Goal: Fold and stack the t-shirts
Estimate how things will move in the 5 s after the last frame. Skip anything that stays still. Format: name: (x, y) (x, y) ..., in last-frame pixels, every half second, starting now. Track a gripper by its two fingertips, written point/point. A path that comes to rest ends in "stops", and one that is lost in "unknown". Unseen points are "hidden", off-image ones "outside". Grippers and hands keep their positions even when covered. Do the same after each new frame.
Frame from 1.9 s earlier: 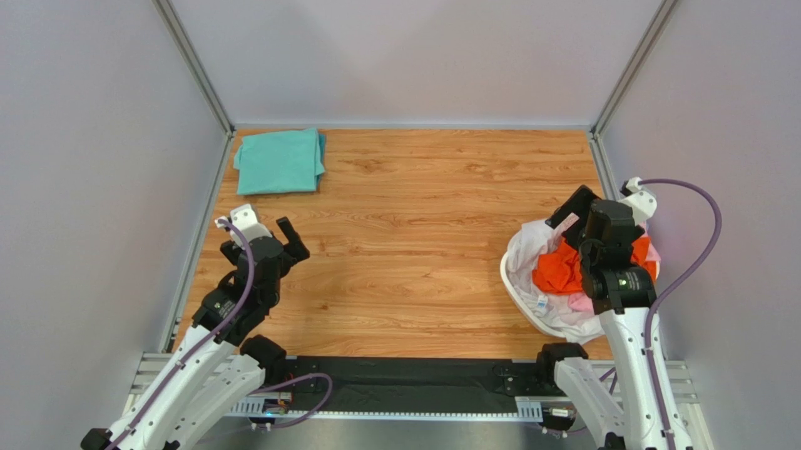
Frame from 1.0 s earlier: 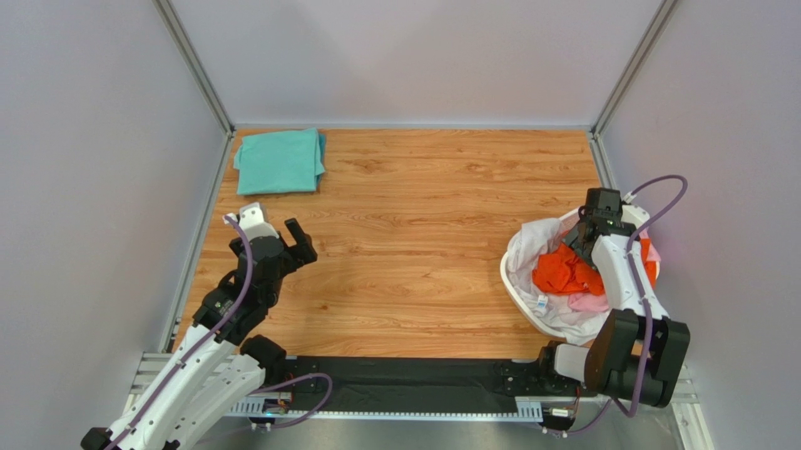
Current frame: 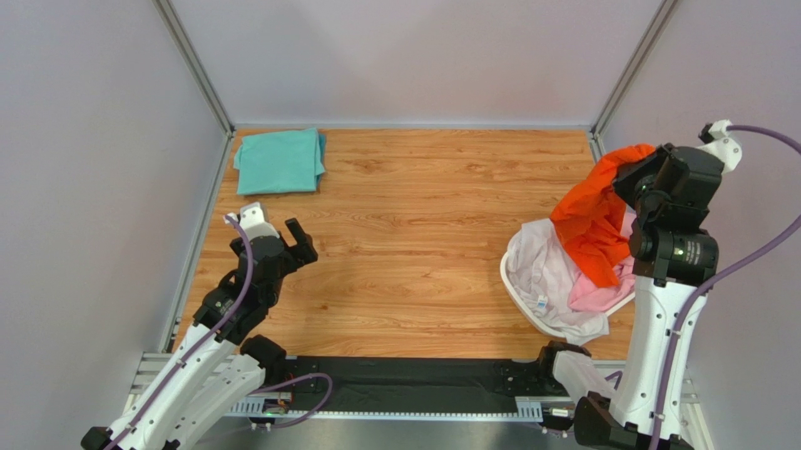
orange t-shirt: (598, 212) (467, 149) (383, 186) (390, 250) (392, 256) (392, 256) (392, 256) (392, 256) (391, 253) (386, 232) (388, 199)
robot's left gripper: (274, 248)/(309, 236) (280, 250)/(315, 238) (279, 273)/(311, 254) (276, 292)/(307, 271) (282, 296)/(311, 274) (288, 247)/(313, 227) (304, 244)/(312, 238) (311, 241)/(311, 241) (308, 240)/(308, 240) (283, 213)/(283, 213) (193, 207)/(193, 207)
robot's right gripper: (625, 168)/(628, 171) (471, 102)/(475, 102) (423, 132)/(426, 132) (458, 217)/(493, 220) (460, 217)/(496, 219) (421, 187)/(453, 183) (410, 189)/(440, 183) (411, 189)/(429, 183) (431, 189)/(431, 189) (474, 130)/(474, 130) (547, 90)/(547, 90)

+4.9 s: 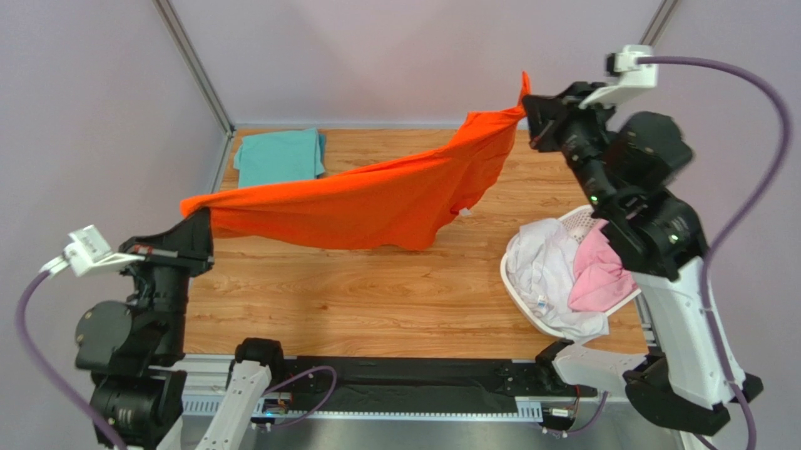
orange t-shirt: (388, 194) (388, 236) (397, 279) (398, 283) (398, 283) (398, 283) (402, 274) (407, 257) (409, 247) stops
robot's left gripper: (205, 204)/(205, 204) (165, 207)/(165, 207) (250, 211)/(276, 190) (261, 231)/(291, 211) (289, 251)/(318, 233) (300, 257)/(329, 241) (313, 235)/(341, 221) (331, 206)/(358, 194) (335, 189)/(362, 177) (313, 202)/(345, 189) (276, 303)/(304, 282)
robot's right gripper: (531, 95)/(531, 95) (587, 68)/(587, 68) (464, 129)/(464, 129) (435, 173)/(467, 172) (436, 217)/(470, 218) (440, 232)/(473, 234) (452, 217)/(484, 223) (464, 197)/(493, 208) (460, 183)/(489, 193) (445, 183)/(479, 187) (451, 229)/(486, 231)

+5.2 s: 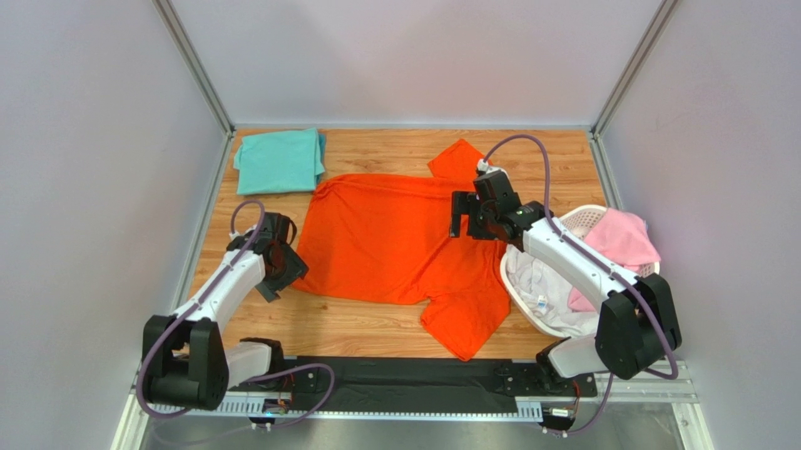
orange t-shirt: (408, 244) (408, 244) (408, 244) (405, 246) (404, 248) (403, 250) (399, 255) (397, 249) (399, 240) (398, 234) (398, 231)
robot's left gripper: (279, 296)/(300, 277) (285, 292)/(296, 283) (289, 287)/(289, 287) (281, 295)/(281, 295) (280, 302)/(280, 302) (275, 304)/(275, 304) (270, 311)/(270, 311) (276, 293)/(276, 293) (277, 271)/(277, 271) (279, 254)/(279, 254) (283, 244)/(283, 244)
robot's right gripper: (452, 230)/(487, 232) (452, 233)/(487, 235) (453, 250)/(488, 249) (425, 332)/(454, 309) (452, 360)/(465, 349) (456, 363)/(456, 363) (463, 364)/(463, 364) (467, 296)/(467, 296) (477, 253)/(477, 253) (476, 230)/(476, 230) (471, 213)/(471, 213)

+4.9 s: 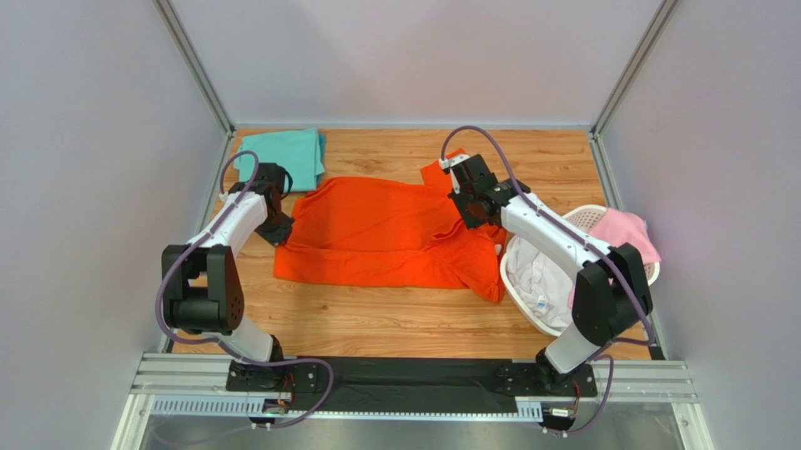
orange t-shirt: (398, 231) (396, 230) (396, 230) (396, 230) (387, 250) (378, 271) stops
robot's left gripper: (282, 243)/(282, 243) (271, 256)/(292, 234) (279, 251)/(304, 226) (291, 260)/(317, 240) (278, 290)/(305, 269) (256, 316)/(282, 292) (255, 315)/(282, 292) (255, 314)/(281, 291) (254, 259)/(280, 231) (257, 220)/(280, 202) (267, 219)/(282, 209)
robot's right gripper: (474, 219)/(474, 219) (461, 207)/(477, 198) (440, 224)/(473, 216) (428, 257)/(459, 250) (423, 285)/(453, 275) (422, 312)/(453, 300) (432, 317)/(464, 307) (447, 322)/(480, 315) (430, 266)/(463, 255) (435, 250)/(469, 242) (443, 252)/(477, 246)

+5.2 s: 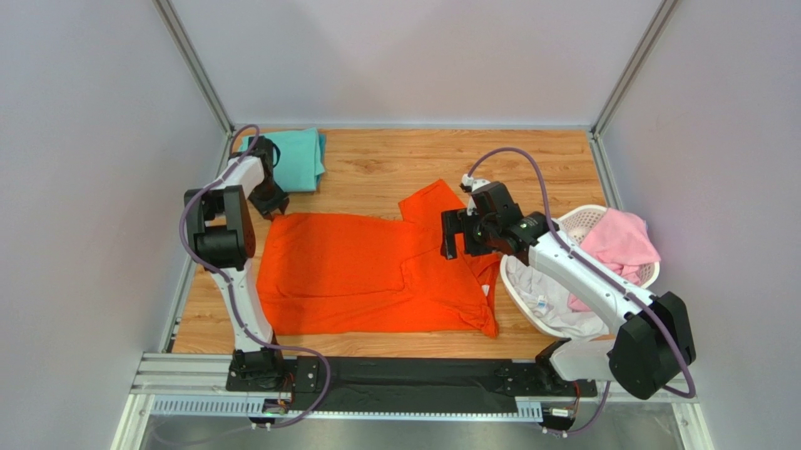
orange t-shirt: (378, 271) (378, 271) (378, 271) (378, 271) (378, 271) (378, 272) (378, 276) (376, 287) stops
robot's left gripper: (272, 220)/(282, 213) (278, 223)/(278, 223) (275, 217)/(275, 217) (278, 224)/(278, 224) (279, 225)/(279, 225) (278, 229)/(278, 229) (276, 240)/(276, 240) (267, 249)/(267, 249) (264, 263)/(264, 263) (248, 291)/(273, 265) (263, 279)/(287, 252)
robot's right gripper: (443, 251)/(476, 246) (445, 245)/(479, 241) (427, 177)/(460, 178) (428, 174)/(457, 176) (440, 183)/(446, 183) (446, 193)/(446, 193) (456, 215)/(456, 215) (475, 249)/(475, 249) (476, 272)/(477, 272) (462, 310)/(481, 305) (425, 268)/(457, 261)

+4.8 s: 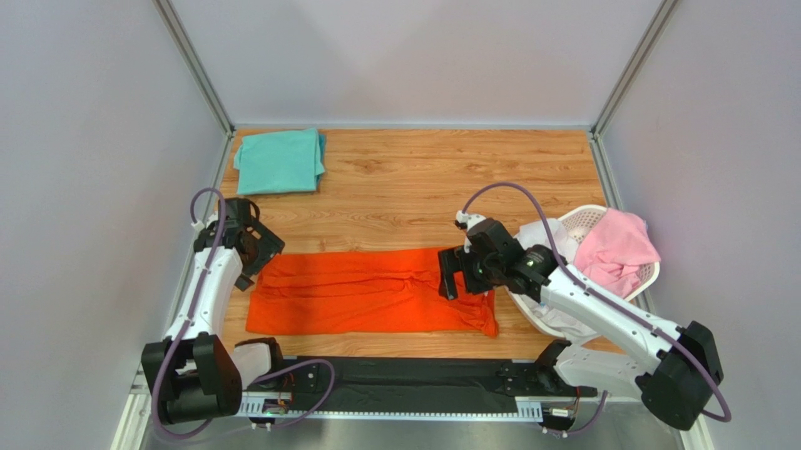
orange t-shirt: (374, 292) (374, 292) (374, 292) (374, 292) (374, 292) (374, 292) (374, 288) (374, 269) (377, 254) (384, 253) (387, 252)
robot's left gripper: (253, 281)/(277, 253) (271, 285)/(295, 259) (268, 283)/(292, 257) (267, 282)/(291, 256) (265, 284)/(290, 257) (275, 279)/(301, 254) (292, 294)/(321, 274) (306, 294)/(336, 277) (339, 292)/(368, 277) (373, 313)/(403, 300) (383, 310)/(415, 299)
robot's right gripper: (440, 292)/(473, 283) (425, 266)/(443, 262) (431, 277)/(431, 277) (418, 304)/(419, 304) (396, 314)/(431, 305) (415, 281)/(449, 279) (420, 263)/(452, 269) (411, 217)/(441, 224) (397, 184)/(424, 191) (378, 164)/(399, 175) (378, 160)/(402, 170)

